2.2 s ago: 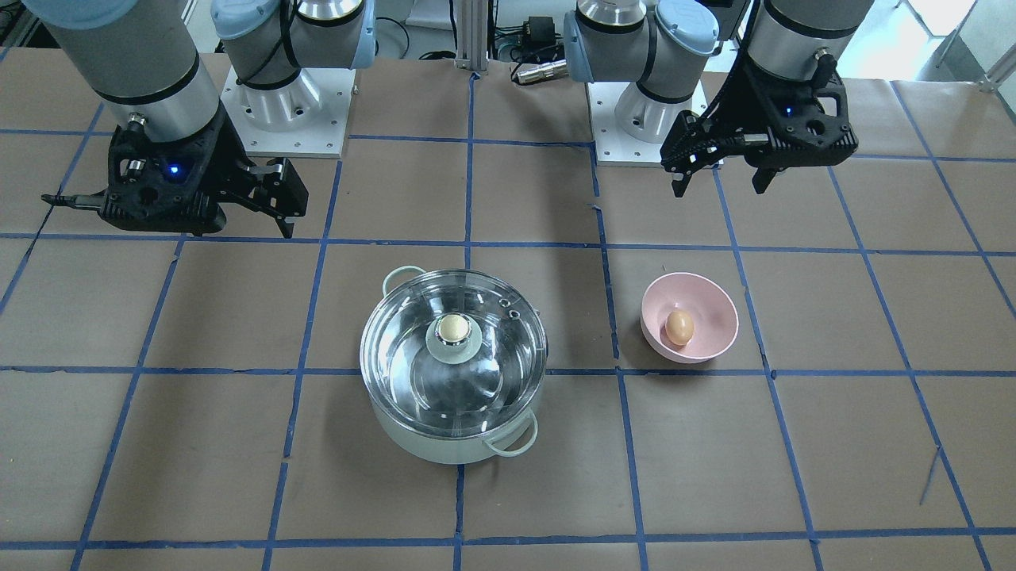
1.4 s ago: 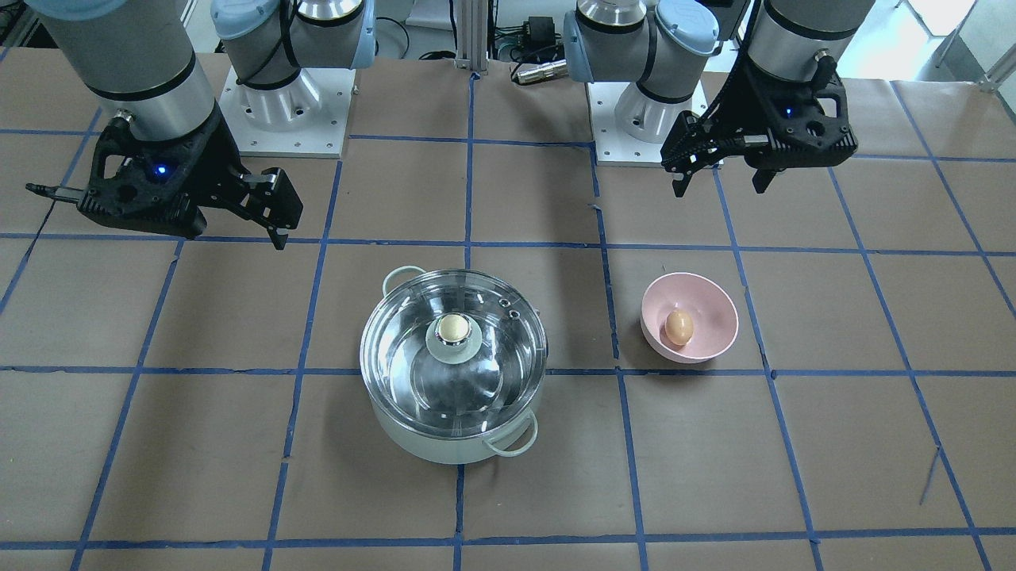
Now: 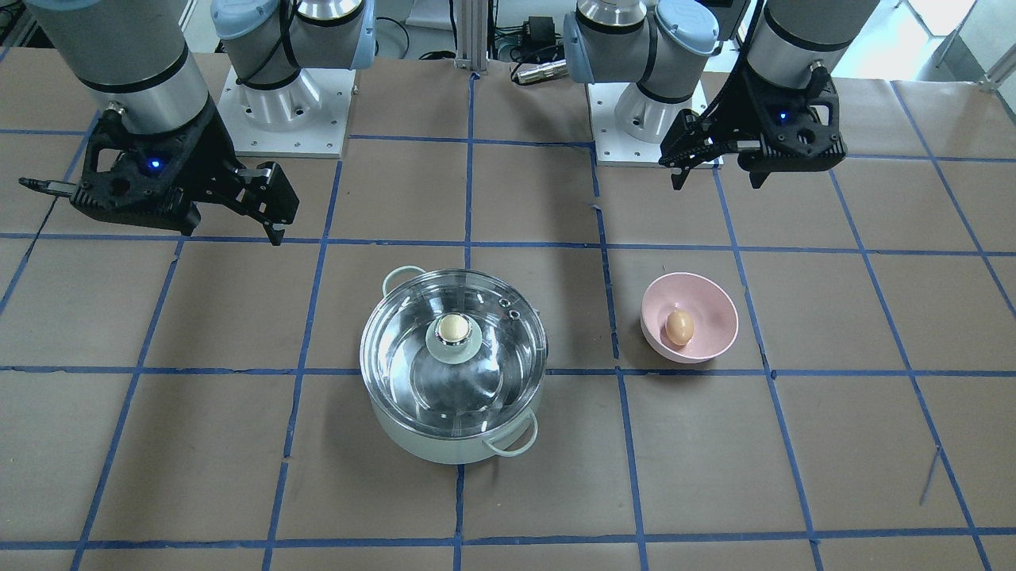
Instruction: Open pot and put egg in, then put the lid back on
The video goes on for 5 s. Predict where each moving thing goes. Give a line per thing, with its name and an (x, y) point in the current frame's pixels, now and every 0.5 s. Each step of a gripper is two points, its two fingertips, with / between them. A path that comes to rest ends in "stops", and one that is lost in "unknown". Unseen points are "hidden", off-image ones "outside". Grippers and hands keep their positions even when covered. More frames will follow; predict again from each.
robot's left gripper: (749, 185)/(678, 186) (765, 206)/(699, 204) (758, 236)/(696, 233) (741, 259)/(681, 259) (718, 280)/(660, 281) (724, 309)/(667, 308) (720, 327)/(664, 325) stops

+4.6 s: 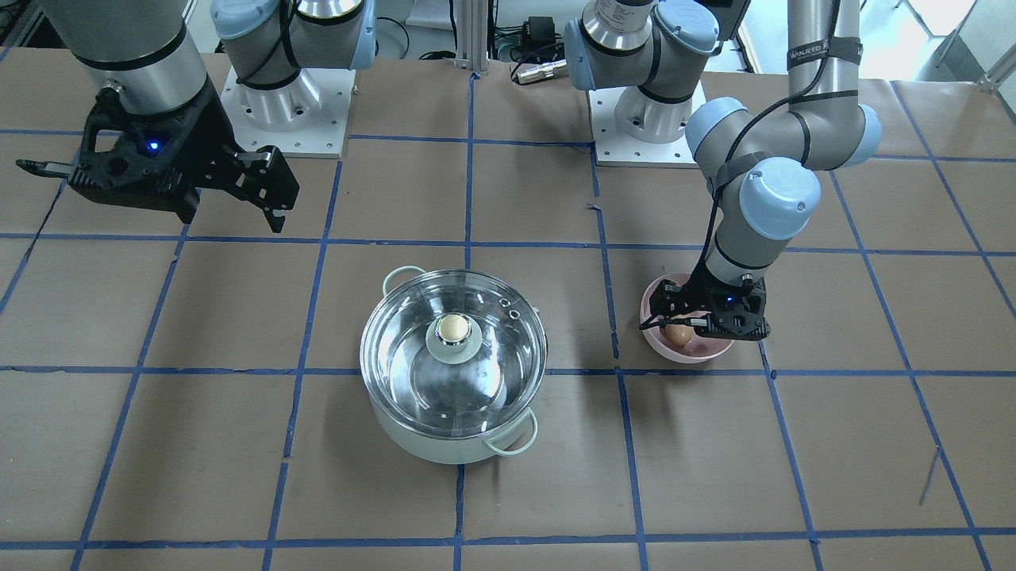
glass pot lid with knob: (454, 352) (454, 352) (454, 352) (454, 352) (454, 352) (454, 352) (455, 352) (456, 352) (441, 344) (372, 313) (297, 286)
brown egg: (679, 327) (679, 327) (679, 328) (678, 329) (678, 330) (683, 329) (688, 326) (693, 322) (694, 319) (684, 318) (654, 317)
robot's left gripper: (717, 328)/(663, 324) (712, 327)/(659, 323) (706, 325)/(658, 321) (693, 322)/(664, 320) (690, 322)/(666, 320) (694, 322)/(670, 320) (712, 311)/(685, 309) (713, 309)/(686, 306) (711, 309)/(684, 306) (709, 306)/(682, 303) (674, 308)/(645, 305)
robot's right gripper: (276, 227)/(194, 217) (275, 227)/(193, 217) (278, 230)/(196, 221) (358, 281)/(280, 267) (475, 308)/(406, 292) (479, 331)/(411, 317) (478, 342)/(410, 331) (476, 342)/(420, 333) (474, 338)/(438, 334) (437, 295)/(399, 290) (300, 267)/(257, 268)

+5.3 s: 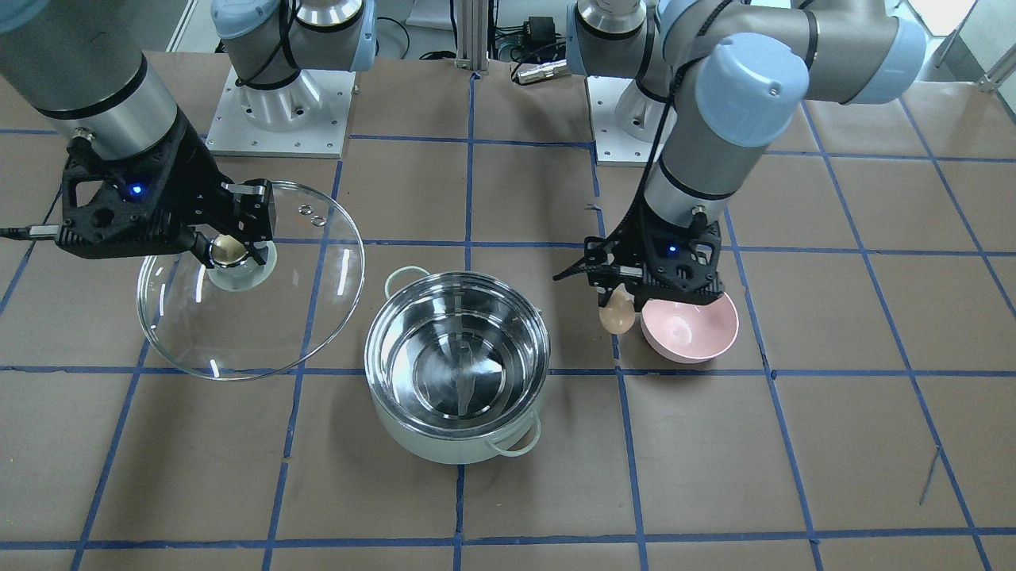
glass pot lid with knob: (251, 279) (249, 275) (249, 272) (252, 271) (289, 286) (379, 322) (432, 343) (441, 346) (449, 350) (455, 354) (458, 360)
brown egg: (616, 316) (555, 337) (514, 358) (511, 380) stops
robot's left gripper: (632, 307)/(602, 302) (551, 326)/(520, 320) (530, 352)/(501, 345) (536, 357)/(495, 348) (633, 328)/(561, 321) (737, 229)/(664, 229) (730, 204)/(656, 203) (733, 201)/(658, 201) (753, 197)/(678, 200) stops
robot's right gripper: (262, 258)/(217, 261) (255, 255)/(210, 258) (260, 248)/(215, 252) (262, 248)/(217, 252) (270, 254)/(225, 257) (394, 308)/(353, 307) (463, 330)/(424, 327) (476, 331)/(438, 330) (474, 334)/(436, 335) (473, 335)/(436, 336) (476, 345)/(439, 346)

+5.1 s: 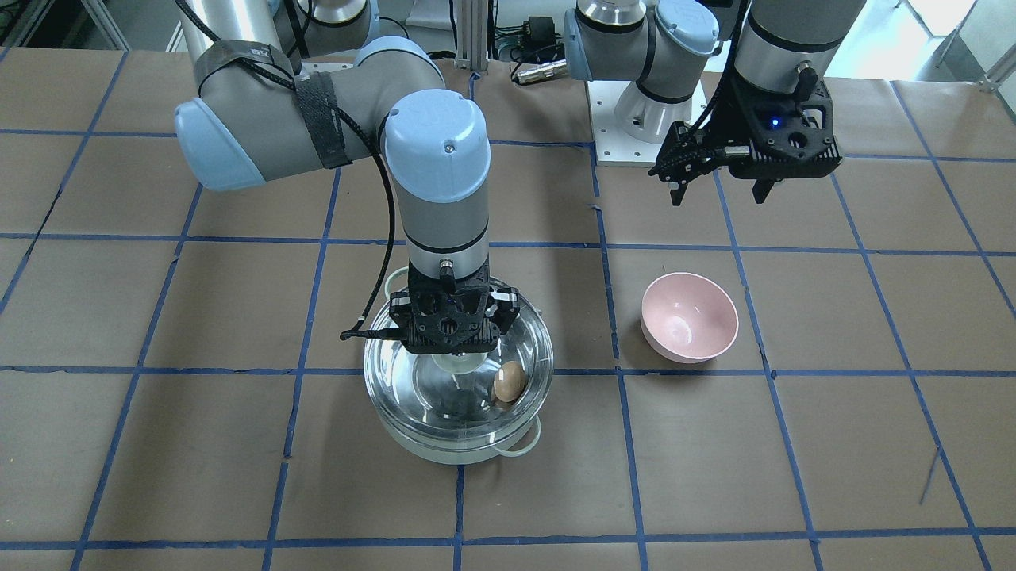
robot's right gripper: (476, 346)/(439, 347) (474, 344)/(436, 346) (470, 343)/(433, 345) (471, 343)/(433, 345) (472, 342)/(435, 344) (471, 343)/(433, 344) (482, 340)/(421, 342) (430, 315)/(360, 315) (298, 255)/(213, 252) (282, 238)/(198, 235) (286, 235)/(201, 233)

